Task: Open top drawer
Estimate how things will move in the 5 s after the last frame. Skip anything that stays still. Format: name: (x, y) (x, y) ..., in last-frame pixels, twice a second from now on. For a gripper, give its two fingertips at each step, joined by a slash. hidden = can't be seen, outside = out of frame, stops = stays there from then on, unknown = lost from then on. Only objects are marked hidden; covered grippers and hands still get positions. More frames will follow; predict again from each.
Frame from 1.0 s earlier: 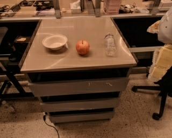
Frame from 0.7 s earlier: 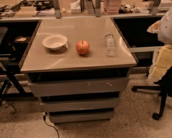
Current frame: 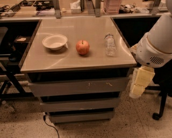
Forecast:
robot gripper with yellow fingers: (134, 97)/(130, 50) (126, 103)/(125, 58) (117, 109)/(120, 67) (111, 114)/(116, 75) (109, 115)/(115, 77) (102, 112)/(109, 78) (98, 110)/(105, 78) (96, 108)/(102, 77) (94, 105)/(100, 76) (94, 107)/(99, 78) (93, 108)/(99, 80)

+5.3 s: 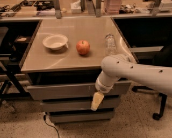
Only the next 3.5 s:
gray top drawer: (79, 85) (79, 89) (79, 93) (80, 95) (80, 96) (79, 98) (80, 101) (80, 102)
robot gripper with yellow fingers: (93, 109)/(99, 81) (96, 117)/(101, 87) (98, 125)/(103, 93) (100, 131)/(105, 97) (102, 134)/(106, 100) (107, 137)/(110, 103) (112, 137)/(115, 106) (116, 137)/(118, 108)

